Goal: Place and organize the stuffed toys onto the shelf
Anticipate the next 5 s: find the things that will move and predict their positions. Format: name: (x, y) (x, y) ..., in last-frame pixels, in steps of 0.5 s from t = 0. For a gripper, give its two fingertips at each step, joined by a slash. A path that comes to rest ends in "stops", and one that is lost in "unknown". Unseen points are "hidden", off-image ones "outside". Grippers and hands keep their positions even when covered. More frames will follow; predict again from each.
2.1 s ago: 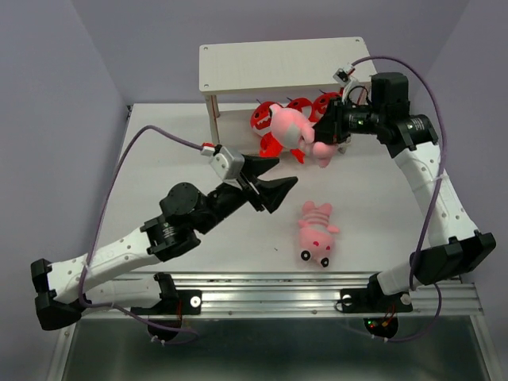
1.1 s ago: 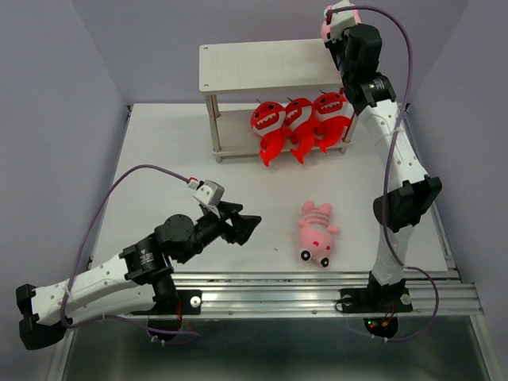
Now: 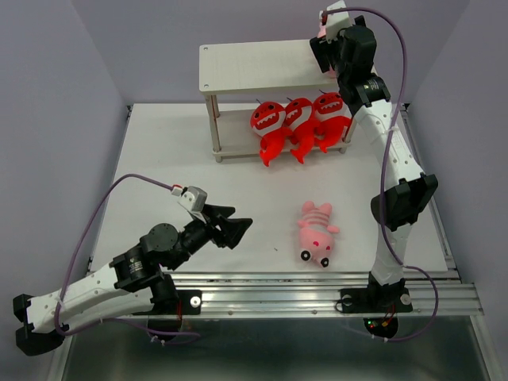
pink striped plush toy: (317, 233) (317, 233) (317, 233) (317, 233) (322, 232) (324, 227) (319, 221) (306, 211) (299, 206) (299, 206) (302, 203)
robot's left gripper: (235, 208)/(252, 219) (236, 209)/(252, 219) (246, 212)/(263, 222) (275, 231)/(293, 237) (301, 239)/(319, 242) (319, 241)/(319, 241) (314, 235)/(314, 235) (287, 227)/(287, 227) (285, 226)/(285, 226) (289, 226)/(289, 226) (273, 212)/(291, 236)
robot's right gripper: (330, 49)/(358, 36) (328, 43)/(360, 29) (323, 68)/(354, 46) (321, 184)/(339, 160) (324, 208)/(342, 188) (324, 210)/(342, 190) (322, 203)/(339, 183) (318, 204)/(326, 180) (307, 210)/(310, 190) (300, 197)/(301, 193) (304, 191)/(304, 191)

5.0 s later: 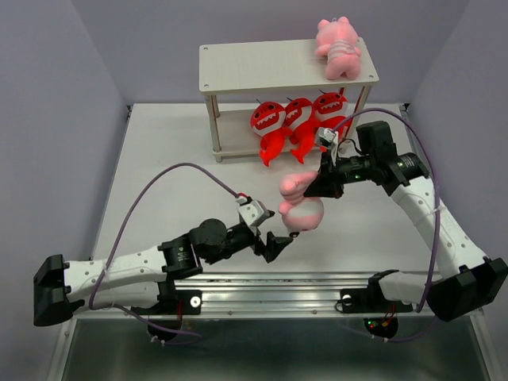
pink striped plush toy: (302, 203) (305, 185) (308, 184) (309, 183) (310, 188) (311, 193) (306, 195) (289, 186) (285, 195) (287, 191) (288, 182)
robot's left gripper: (274, 213)/(292, 237) (265, 206)/(281, 207) (285, 207)/(289, 191) (291, 204)/(288, 183) (297, 210)/(295, 186) (305, 198)/(305, 188) (301, 194)/(301, 194) (276, 180)/(276, 180) (274, 190)/(274, 190) (277, 186)/(277, 186) (277, 184)/(277, 184)
robot's right gripper: (303, 192)/(303, 192) (307, 174)/(307, 174) (311, 177)/(311, 177) (312, 177)/(312, 176) (315, 182)/(315, 181) (315, 189)/(315, 189) (317, 212)/(320, 184) (315, 218)/(314, 187) (306, 207)/(307, 182) (298, 211)/(301, 188) (297, 199)/(297, 197)

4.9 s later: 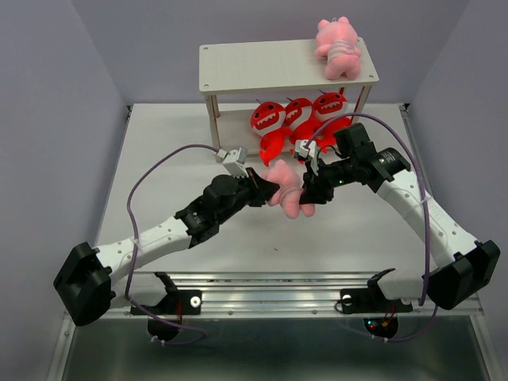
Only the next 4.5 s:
pink striped plush toy: (288, 188) (287, 158) (284, 72) (291, 61) (294, 45) (294, 48) stops
robot's left gripper: (277, 185)/(277, 185) (241, 174)/(260, 174) (210, 185)/(229, 185) (209, 195)/(228, 195) (210, 199)/(228, 199) (209, 200)/(227, 200) (210, 200)/(228, 200) (211, 200)/(228, 200) (205, 195)/(226, 197) (195, 190)/(220, 189)
robot's right gripper: (297, 201)/(298, 196) (299, 170)/(299, 169) (293, 91)/(294, 89) (294, 76)/(295, 75) (298, 64)/(299, 62) (295, 67)/(298, 61) (293, 71)/(303, 54) (295, 71)/(311, 45) (326, 111)/(355, 86) (365, 174)/(397, 174)

